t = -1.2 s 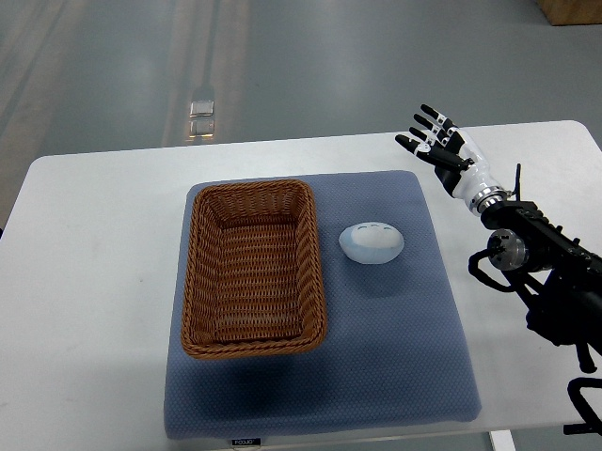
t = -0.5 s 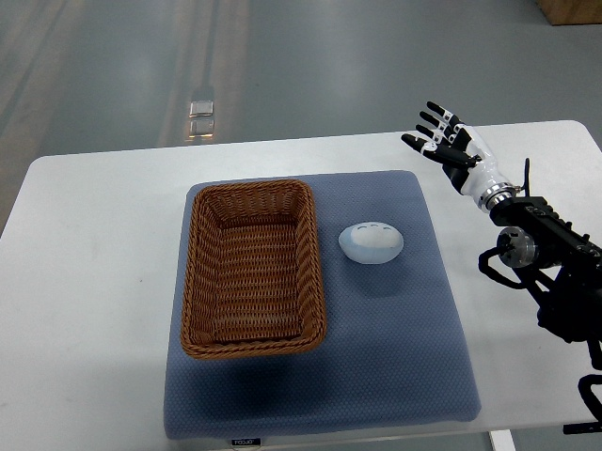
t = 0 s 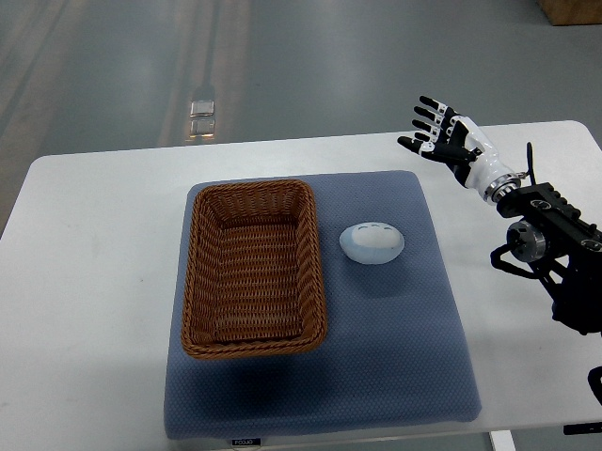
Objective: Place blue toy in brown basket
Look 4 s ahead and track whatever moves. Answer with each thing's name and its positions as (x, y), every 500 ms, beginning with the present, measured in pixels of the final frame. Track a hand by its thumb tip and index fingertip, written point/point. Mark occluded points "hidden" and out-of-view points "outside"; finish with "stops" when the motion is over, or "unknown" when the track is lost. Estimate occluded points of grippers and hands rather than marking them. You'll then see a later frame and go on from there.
pale blue egg-shaped toy: (372, 242) (372, 242) (372, 242) (372, 242) (370, 226) (368, 184) (286, 185) (247, 226) (247, 230)
black and white robot hand: (399, 140)/(421, 99) (376, 186)/(372, 129) (375, 228)/(350, 168) (385, 253)/(352, 198) (384, 240)/(360, 197) (374, 188)/(369, 159) (297, 190)/(280, 151) (284, 213)/(252, 148) (353, 157)/(365, 97)

